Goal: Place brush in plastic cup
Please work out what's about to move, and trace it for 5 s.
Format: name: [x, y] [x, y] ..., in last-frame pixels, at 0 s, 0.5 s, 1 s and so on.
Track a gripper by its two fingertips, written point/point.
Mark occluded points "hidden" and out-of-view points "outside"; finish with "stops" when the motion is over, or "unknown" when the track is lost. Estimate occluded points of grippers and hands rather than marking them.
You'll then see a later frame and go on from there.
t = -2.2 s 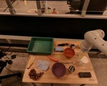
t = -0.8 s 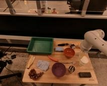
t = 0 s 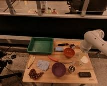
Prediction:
robot's right gripper: [80, 57]/[79, 46] [80, 57]/[79, 46] [80, 57]/[79, 46] [80, 57]/[79, 46] [80, 57]/[79, 46] [78, 56]/[77, 45] [76, 54]/[75, 43] [76, 51]/[73, 41] [76, 51]/[73, 41] [74, 50]/[71, 40] [71, 48]/[67, 39]

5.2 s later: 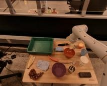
robot's right gripper: [70, 48]/[66, 39] [67, 48]/[63, 39] [65, 46]/[60, 37] [64, 46]/[60, 37] [63, 45]/[59, 37] [62, 45]/[58, 37] [61, 45]/[57, 38] stops

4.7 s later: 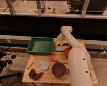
black-handled dish brush: [67, 46] [67, 46] [67, 46] [67, 46] [67, 46] [67, 46] [67, 46] [67, 45] [67, 44] [66, 43] [66, 43]
robot's right gripper: [61, 45]/[57, 38] [61, 45]/[57, 38] [61, 45]/[57, 38] [61, 46]/[57, 38] [61, 46]/[58, 39] [61, 46]/[57, 39] [61, 46]/[57, 39] [61, 46]/[58, 40] [60, 44]/[59, 42] [59, 43]/[59, 43] [60, 42]/[60, 42]

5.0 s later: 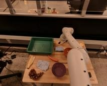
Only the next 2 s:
black-handled dish brush: [66, 43] [66, 41] [67, 40] [66, 38] [64, 37]
robot's right gripper: [60, 42]/[60, 42] [60, 41]/[60, 40] [61, 38]/[61, 37] [62, 35]/[62, 34] [65, 32]/[65, 31]

